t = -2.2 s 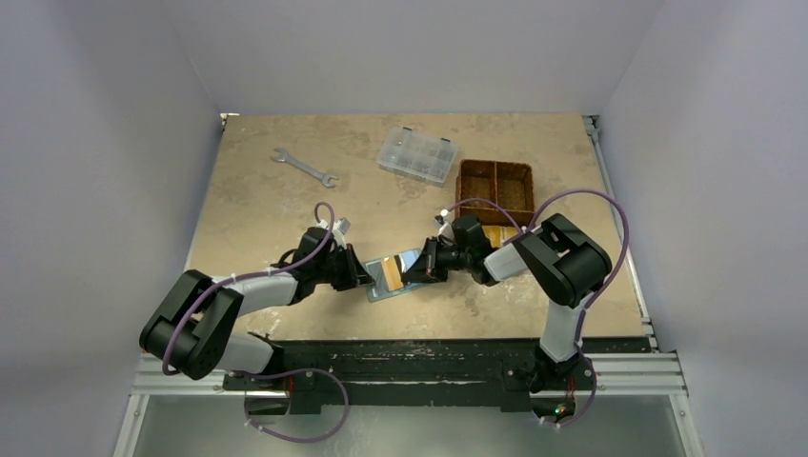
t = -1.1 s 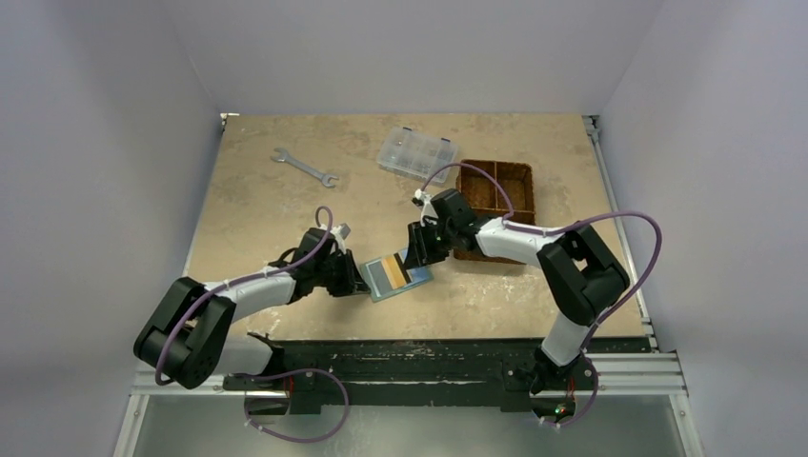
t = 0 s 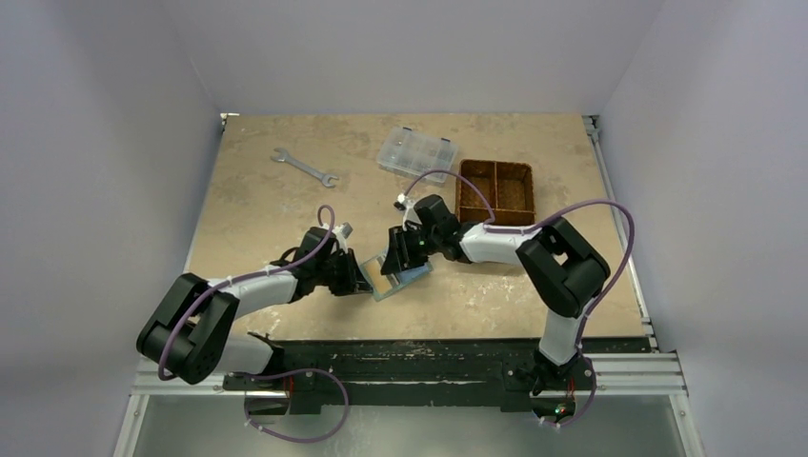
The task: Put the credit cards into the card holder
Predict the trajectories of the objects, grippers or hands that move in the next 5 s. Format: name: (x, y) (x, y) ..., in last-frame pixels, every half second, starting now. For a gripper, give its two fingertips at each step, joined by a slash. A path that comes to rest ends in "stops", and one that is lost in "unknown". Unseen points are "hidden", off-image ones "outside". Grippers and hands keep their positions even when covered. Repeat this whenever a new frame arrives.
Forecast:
gold credit card with black stripe: hidden (485, 236) (485, 236) (485, 236) (483, 234) (478, 230) (473, 228) stops
robot's left gripper: (370, 290)/(370, 290) (355, 278)/(368, 276) (353, 239)/(377, 236) (360, 215)/(385, 216) (357, 214)/(382, 216) (356, 219)/(381, 221) (356, 223)/(380, 224) (382, 214)/(403, 211) (446, 220)/(463, 218) (448, 218)/(451, 217) (451, 219)/(454, 219)
robot's right gripper: (381, 272)/(389, 270) (433, 207)/(458, 203) (467, 233)/(493, 236) (469, 229)/(492, 234) (467, 229)/(489, 235) (454, 223)/(470, 228) (465, 224)/(482, 229) (458, 226)/(473, 232) (468, 224)/(486, 229) (481, 224)/(499, 230) (473, 226)/(490, 232)

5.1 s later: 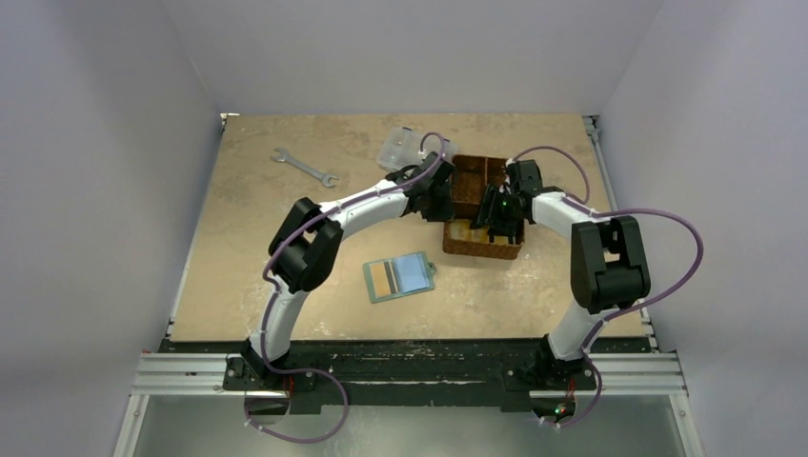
robot's right gripper: (470, 226)/(486, 232) (466, 218)/(473, 222) (453, 214)/(460, 217) (466, 222)/(483, 227) (458, 229)/(476, 236) (458, 233)/(464, 237) (485, 227)/(507, 233) (473, 230)/(492, 237) (476, 233)/(484, 236) (472, 225)/(476, 227) (463, 231)/(472, 235)

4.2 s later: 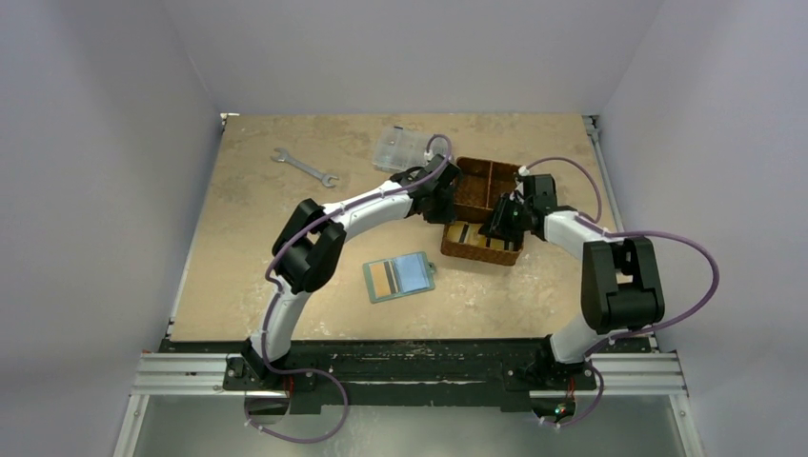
robot's left gripper: (453, 223)/(455, 223) (459, 227)/(460, 227) (460, 227)/(462, 227) (461, 224)/(463, 224) (463, 223)/(464, 223) (462, 220)/(463, 220) (461, 222)/(462, 222) (462, 224)/(464, 224) (452, 237)/(471, 233) (453, 238)/(465, 235) (455, 230)/(461, 229)
robot's right gripper: (478, 231)/(483, 233) (465, 229)/(469, 231) (468, 233)/(483, 240) (465, 227)/(481, 235) (466, 228)/(483, 235) (462, 227)/(471, 233) (460, 221)/(463, 223) (467, 223)/(477, 229) (473, 234)/(491, 243) stops

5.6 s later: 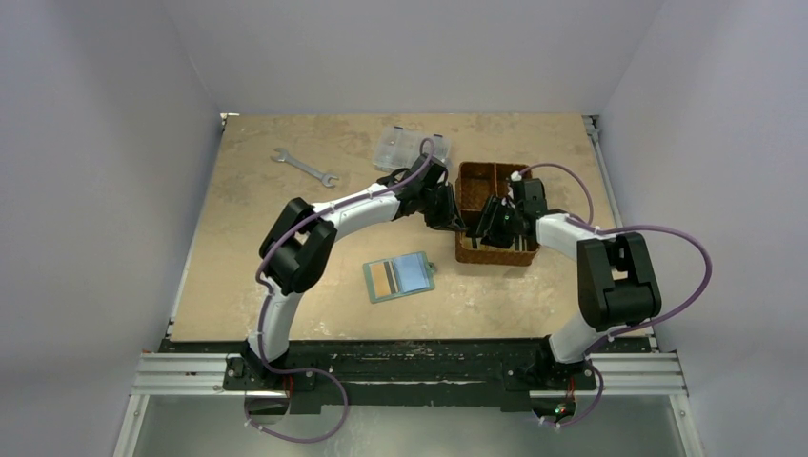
gold credit card with black stripe: (471, 237) (472, 234) (481, 232) (483, 230) (485, 229) (481, 215) (486, 208) stops
robot's left gripper: (464, 229)/(465, 229) (463, 227)/(464, 226) (462, 226)/(463, 226) (462, 226)/(463, 225) (462, 226)/(463, 226) (441, 229)/(458, 226) (454, 211)/(469, 208) (470, 202)/(482, 200) (483, 198)/(485, 197) (481, 196)/(481, 196) (478, 194)/(478, 194)
robot's right gripper: (468, 234)/(482, 241) (464, 228)/(474, 234) (461, 223)/(463, 224) (461, 227)/(466, 231) (466, 230)/(467, 230) (483, 216)/(483, 216) (493, 217)/(493, 217) (492, 208)/(492, 208) (493, 204)/(494, 204) (497, 204)/(501, 209) (500, 206)/(504, 211)

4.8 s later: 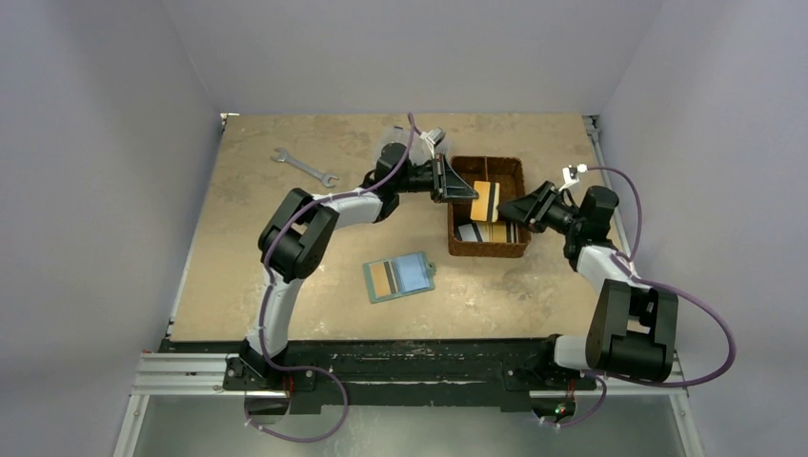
gold credit card with black stripe: (486, 202) (485, 202) (485, 202) (485, 200) (486, 200) (497, 207) (497, 200) (458, 209) (411, 224) (391, 243) (372, 268)
robot's left gripper: (478, 194)/(478, 194) (478, 195)/(478, 195) (478, 194)/(478, 194) (478, 193)/(478, 193) (479, 195)/(479, 195) (473, 212)/(478, 205) (464, 204)/(479, 198) (396, 213)/(409, 208) (397, 237)/(401, 230) (399, 231)/(399, 231) (368, 272)/(368, 272)
robot's right gripper: (500, 205)/(503, 210) (500, 210)/(504, 214) (499, 213)/(502, 217) (498, 211)/(500, 213) (495, 210)/(495, 211) (499, 222)/(499, 222) (521, 205)/(521, 205) (449, 228)/(449, 228) (424, 232)/(424, 232) (418, 239)/(419, 239) (417, 263)/(417, 263)

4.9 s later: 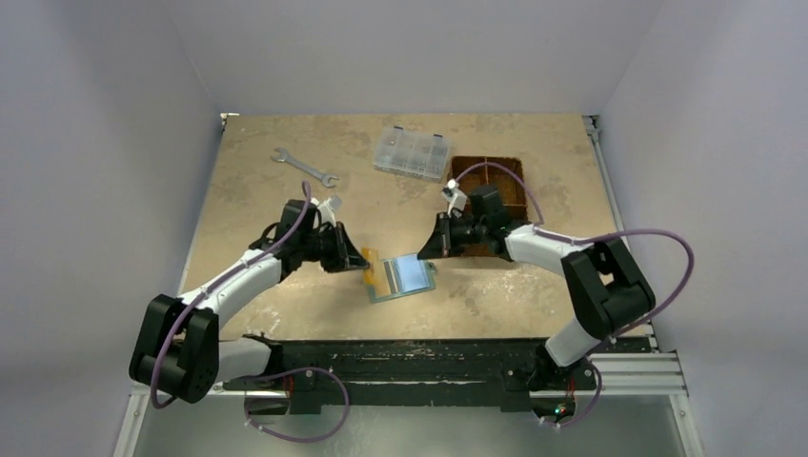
gold credit card with black stripe: (371, 266) (379, 280) (384, 281) (387, 280) (388, 280) (390, 277) (391, 276) (395, 275) (400, 275) (404, 274) (411, 274)
robot's left gripper: (368, 265)/(368, 265) (376, 279)/(376, 279) (381, 280)/(381, 280) (383, 279)/(383, 279) (385, 280)/(385, 280) (388, 273)/(388, 273) (388, 273)/(388, 273) (394, 267)/(394, 267) (400, 271)/(401, 271) (384, 267)/(397, 263) (397, 273)/(410, 270)
robot's right gripper: (418, 257)/(418, 257) (418, 267)/(418, 267) (418, 268)/(418, 268) (418, 267)/(418, 267) (418, 267)/(418, 267) (418, 267)/(418, 267) (418, 267)/(418, 267) (418, 267)/(418, 267) (418, 267)/(418, 267) (425, 268)/(425, 268) (426, 270)/(428, 270)

